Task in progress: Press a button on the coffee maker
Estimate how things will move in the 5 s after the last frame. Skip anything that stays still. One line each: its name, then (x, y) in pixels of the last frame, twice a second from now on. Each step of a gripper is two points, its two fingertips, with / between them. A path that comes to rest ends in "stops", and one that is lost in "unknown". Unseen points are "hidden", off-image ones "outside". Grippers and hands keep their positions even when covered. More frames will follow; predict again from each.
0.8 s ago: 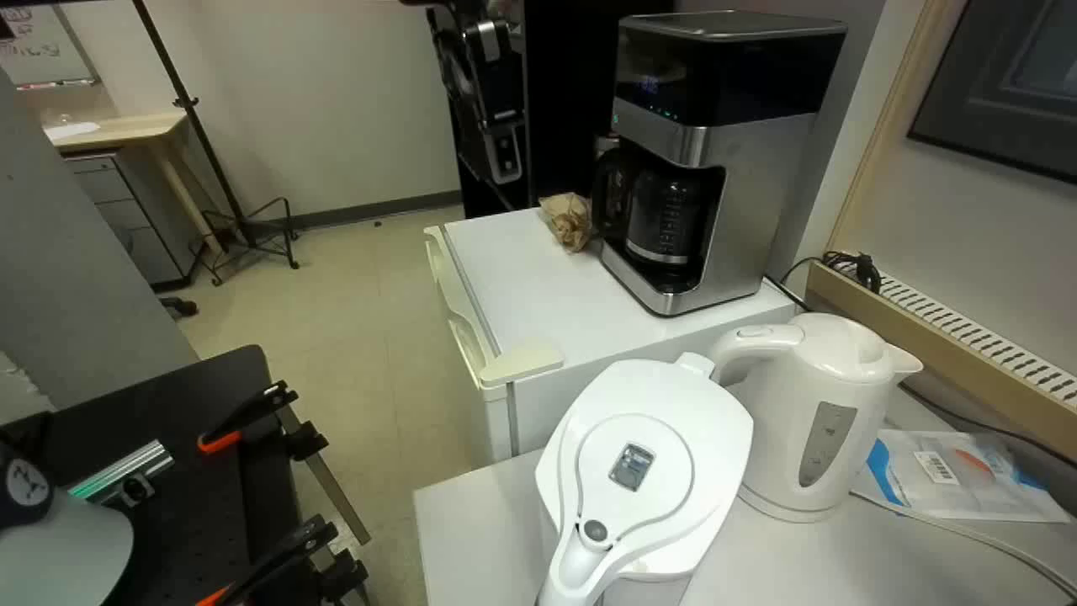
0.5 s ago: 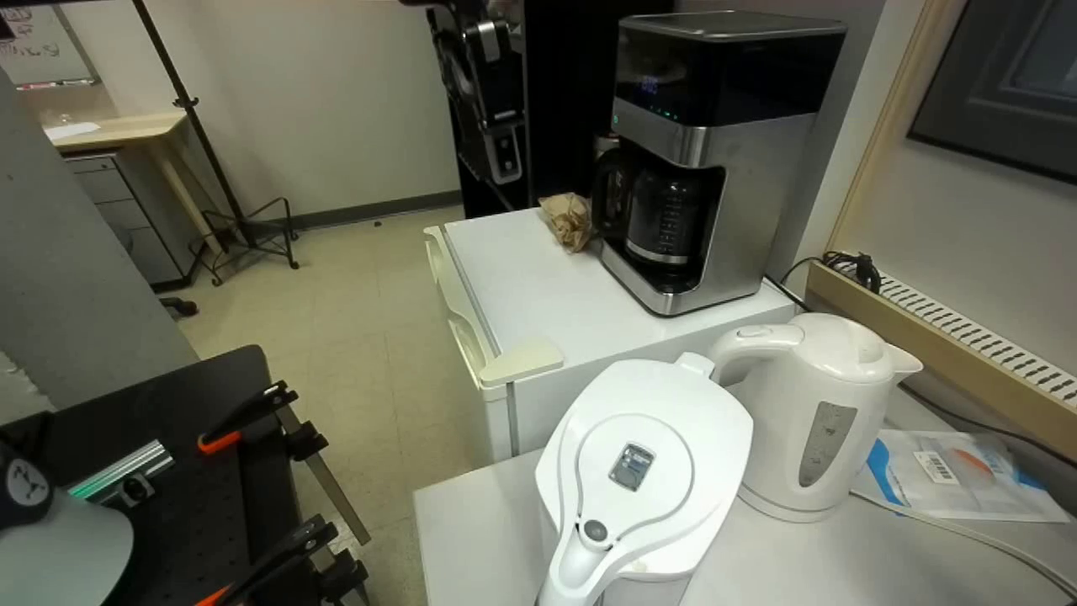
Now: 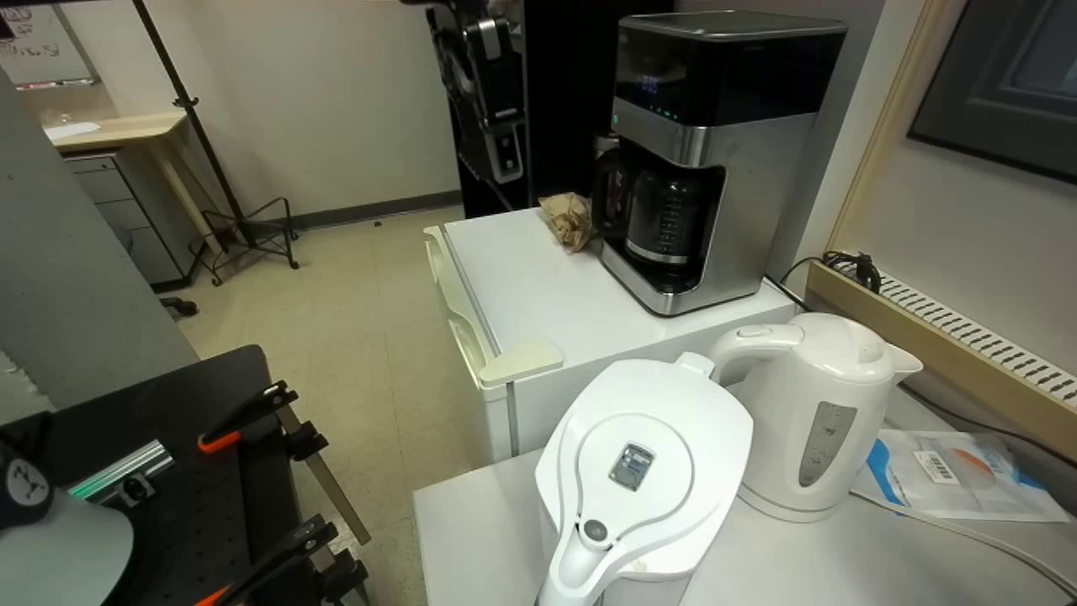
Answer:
gripper: (512, 178)/(482, 147) (538, 144)/(500, 135) (582, 117)/(555, 125) (601, 118)/(600, 118) (624, 118)/(623, 118) (653, 116)/(652, 116) (658, 122)/(656, 123) (654, 124)/(652, 124) (655, 124)/(653, 124) (641, 128)/(639, 128) (611, 138)/(609, 138)

